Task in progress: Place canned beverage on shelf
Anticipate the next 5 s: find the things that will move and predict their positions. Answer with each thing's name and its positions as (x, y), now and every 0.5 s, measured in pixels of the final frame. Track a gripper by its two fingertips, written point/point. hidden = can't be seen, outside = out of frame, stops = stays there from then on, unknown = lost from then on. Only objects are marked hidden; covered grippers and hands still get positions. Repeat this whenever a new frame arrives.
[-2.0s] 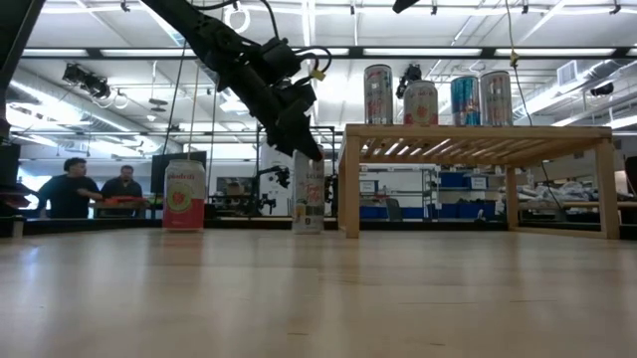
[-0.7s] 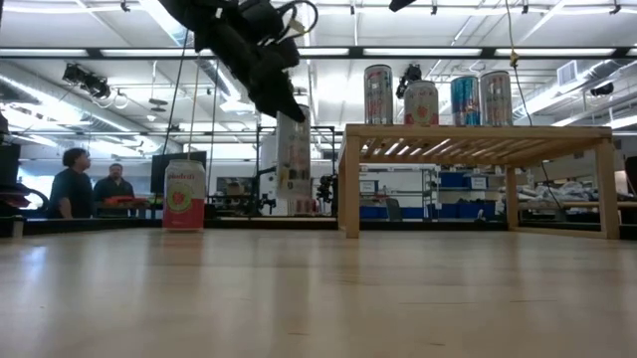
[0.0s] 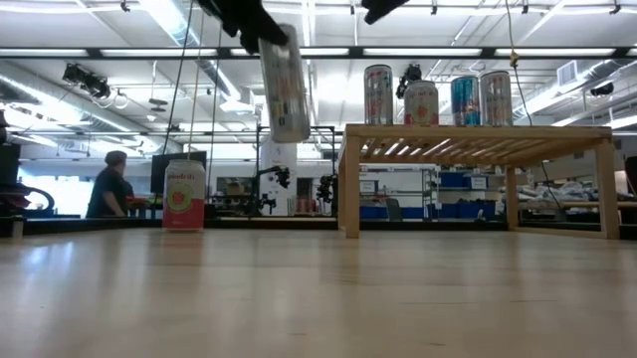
tall silver beverage can: (284, 84) (283, 61) (285, 41) (291, 25) (302, 15) (302, 16) (303, 21) stops
robot's left gripper: (295, 53)/(292, 38) (299, 18)/outside outside outside outside outside outside outside outside outside outside
robot's right gripper: (372, 7)/(375, 23) (327, 32)/(335, 45) outside/(306, 18) outside/(296, 0) outside outside outside outside/(300, 8) stops

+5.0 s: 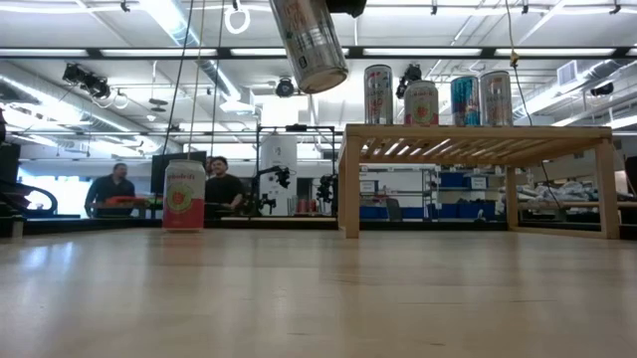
tall silver beverage can: (305, 25) (341, 15) (378, 6) (424, 1) (474, 3) (510, 21) (526, 37) (536, 46) (537, 56) (537, 70) (542, 74)
robot's right gripper: outside/(300, 6) outside/(308, 12) outside/(358, 8) outside outside (500, 7)/(503, 22) (518, 22)/(521, 34) (529, 26)/(535, 37) (524, 49)/(531, 55) (524, 54)/(533, 60) (528, 64)/(541, 67)

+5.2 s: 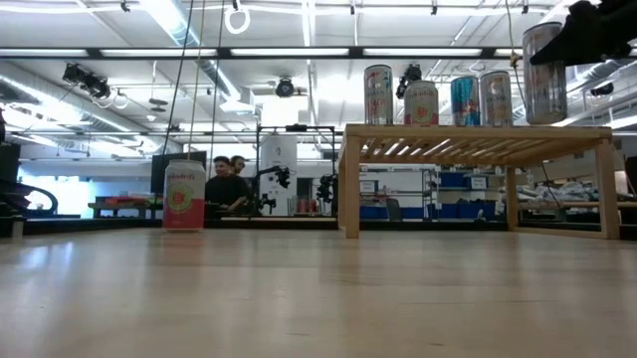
robot's right gripper: (531, 62)/(545, 66) (530, 61)/(544, 66) (530, 60)/(545, 65) (532, 34)/(546, 44) outside outside outside (549, 6)/(552, 21) (548, 21)/(555, 33) (545, 21)/(556, 34) (536, 35)/(547, 44)

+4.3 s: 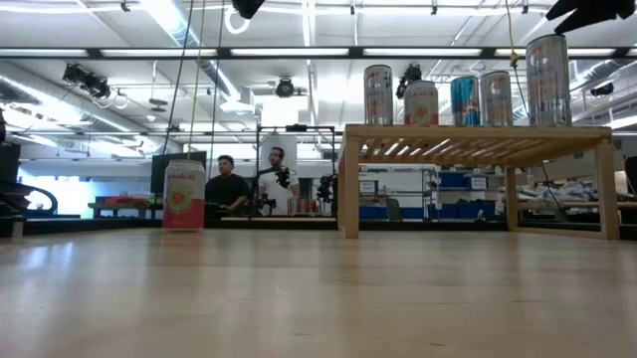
robot's right gripper: (546, 20)/(554, 34) (542, 30)/(554, 40) (534, 39)/(546, 47) (527, 25)/(538, 35) (537, 34)/(550, 42) (536, 39)/(549, 48) (535, 43)/(548, 50) (537, 44)/(546, 49) (538, 45)/(545, 49) (544, 41)/(549, 44) (547, 36)/(552, 42)

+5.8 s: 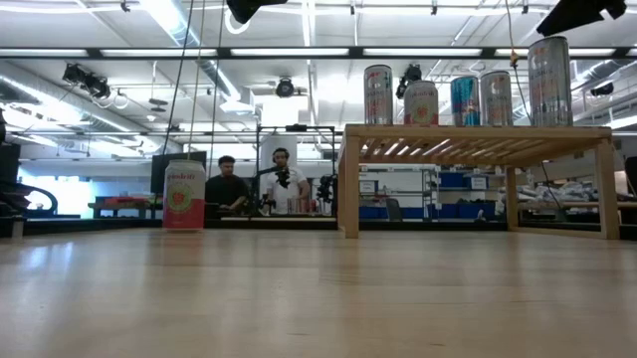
robot's right gripper: (537, 34)/(543, 37) (520, 2)/(523, 9) outside outside outside/(509, 6) outside outside outside outside/(555, 10) (523, 26)/(554, 35) (519, 37)/(559, 44)

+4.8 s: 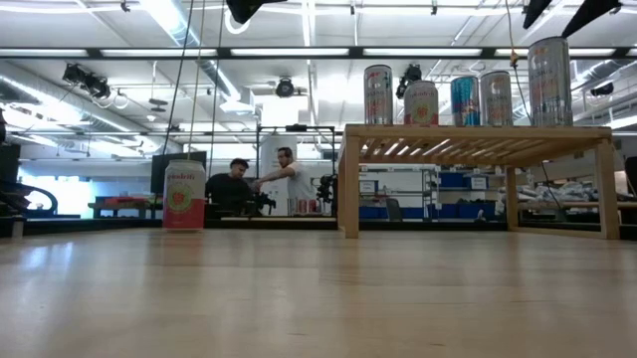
tall silver beverage can: (550, 83) (550, 83) (550, 83) (550, 83) (549, 83) (548, 82) (536, 81) (526, 80) (527, 85) (529, 87) (523, 89)
robot's right gripper: (523, 31)/(561, 39) (511, 47)/(551, 51) (520, 44)/(561, 48) (524, 61)/(565, 64) (526, 64)/(560, 65) (531, 65)/(554, 65) (516, 55)/(533, 58) (514, 53)/(523, 60) (516, 60)/(518, 65) (517, 61)/(519, 65) (514, 65)/(518, 72)

